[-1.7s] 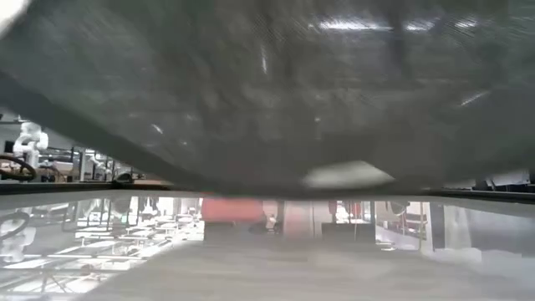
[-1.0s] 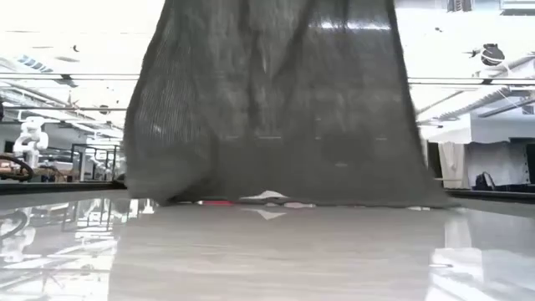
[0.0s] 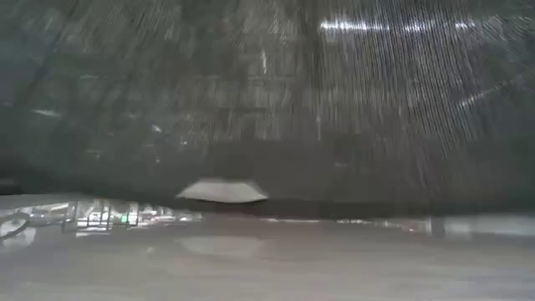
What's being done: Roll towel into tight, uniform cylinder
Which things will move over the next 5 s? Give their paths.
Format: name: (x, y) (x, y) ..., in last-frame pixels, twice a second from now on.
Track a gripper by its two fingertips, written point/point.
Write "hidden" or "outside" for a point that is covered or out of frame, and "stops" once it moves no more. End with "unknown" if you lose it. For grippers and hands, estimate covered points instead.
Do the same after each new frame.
dark gray towel: (272, 96) (272, 120) (264, 112) (243, 88) (256, 92) (274, 120) (282, 115) (273, 89) (256, 78) (278, 79) (303, 90)

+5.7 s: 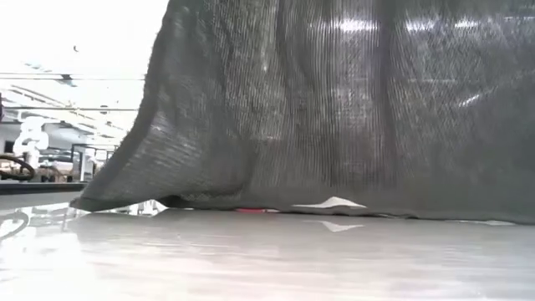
dark gray towel: (339, 105) (330, 113) (322, 121) (302, 130) (283, 140) (263, 149) (262, 155) (261, 160) (261, 164) (258, 152) (257, 147)
robot's left gripper: outside outside outside outside (219, 41)/(219, 41) (222, 34)/(222, 33) (211, 62)/(211, 62) (192, 76)/(192, 76) (177, 93)/(178, 92) (182, 66)/(182, 66) (184, 66)/(184, 66)
robot's right gripper: outside outside outside outside (335, 26)/(335, 26) (316, 52)/(316, 52) (325, 79)/(326, 79) (348, 94)/(348, 94) (368, 116)/(368, 116) (351, 89)/(351, 90) (337, 78)/(338, 78)

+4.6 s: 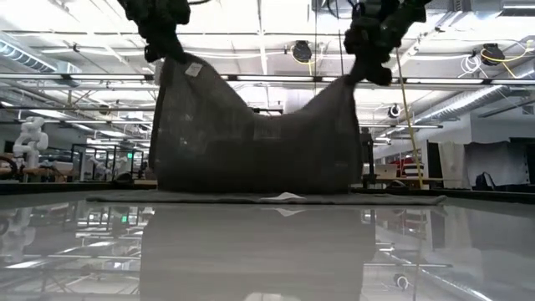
dark gray towel: (257, 149) (257, 146) (257, 158) (258, 171) (260, 186) (261, 191) stops
robot's left gripper: (185, 61)/(185, 61) (181, 75)/(181, 75) (174, 106)/(174, 106) (170, 109)/(171, 109) (167, 110)/(174, 107) (176, 86)/(180, 76) (160, 129)/(162, 127) (155, 159)/(155, 158) (123, 199)/(123, 199) (127, 160)/(127, 160) (120, 196)/(120, 196)
robot's right gripper: (345, 82)/(345, 82) (338, 80)/(338, 80) (331, 108)/(331, 108) (338, 106)/(342, 109) (369, 70)/(379, 78) (386, 83)/(397, 94) (379, 136)/(384, 140) (389, 186)/(390, 186) (406, 198)/(407, 198) (376, 163)/(377, 163) (325, 139)/(325, 139)

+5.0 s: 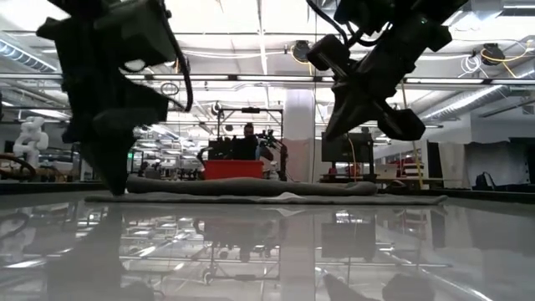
dark gray towel: (261, 191) (262, 192) (262, 192) (262, 192) (264, 193) (252, 196) (255, 197) (255, 197) (248, 194) (233, 184) (247, 194)
robot's left gripper: (120, 196)/(120, 196) (153, 185)/(154, 184) (182, 103)/(183, 100) (162, 121)/(170, 113) (135, 154)/(146, 146) (117, 165)/(128, 152) (83, 180)/(93, 171) (82, 190)/(84, 189) (121, 137)/(121, 137) (123, 85)/(123, 85) (131, 68)/(131, 68)
robot's right gripper: (325, 139)/(325, 139) (322, 137)/(322, 137) (236, 120)/(236, 120) (163, 174)/(163, 174) (196, 205)/(199, 206) (199, 211)/(202, 212) (219, 203)/(221, 204) (247, 156)/(248, 157) (277, 63)/(278, 64) (293, 58)/(294, 59) (317, 65)/(318, 65)

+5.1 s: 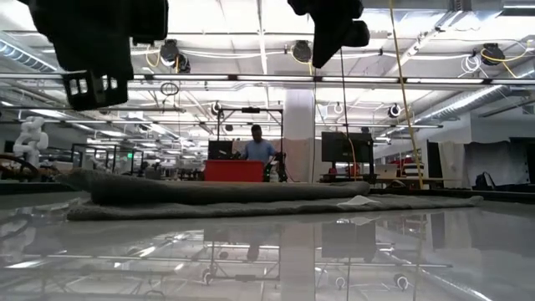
dark gray towel: (251, 197) (251, 197) (251, 198) (247, 195) (229, 182) (227, 182) (227, 186) (234, 194) stops
robot's left gripper: (128, 75)/(128, 75) (70, 159)/(94, 140) (60, 197)/(97, 173) (111, 154)/(113, 152) (134, 78)/(133, 77) (135, 95)/(134, 91) (122, 111)/(121, 105) (139, 119)/(137, 59) (106, 177)/(118, 137) (185, 92)/(201, 63) (174, 118)/(193, 97)
robot's right gripper: (318, 67)/(318, 67) (328, 68)/(328, 68) (329, 64)/(329, 65) (328, 63)/(328, 64) (329, 59)/(329, 60) (324, 58)/(325, 59) (325, 59)/(325, 59) (326, 66)/(326, 66) (308, 69)/(308, 70) (290, 131)/(293, 134) (292, 170)/(297, 175)

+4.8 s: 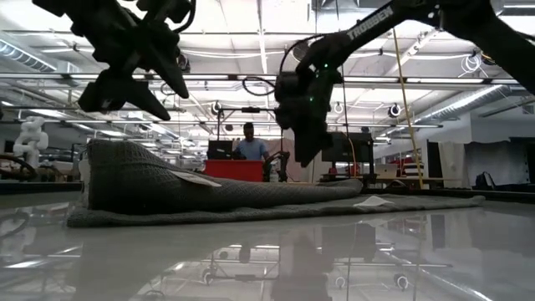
dark gray towel: (234, 194) (234, 194) (234, 194) (230, 194) (232, 191) (244, 185) (247, 185) (247, 185) (243, 185) (209, 184) (186, 182)
robot's left gripper: (169, 118)/(186, 97) (177, 126)/(196, 108) (173, 132)/(192, 116) (167, 136)/(186, 120) (166, 136)/(184, 120) (167, 120)/(183, 98) (154, 106)/(169, 82) (146, 134)/(157, 121) (136, 196)/(138, 196) (90, 205)/(94, 207) (20, 188)/(29, 189)
robot's right gripper: (296, 160)/(301, 166) (283, 177)/(288, 181) (285, 189)/(288, 190) (294, 187)/(294, 187) (315, 152)/(315, 152) (346, 110)/(346, 110) (346, 104)/(346, 104) stops

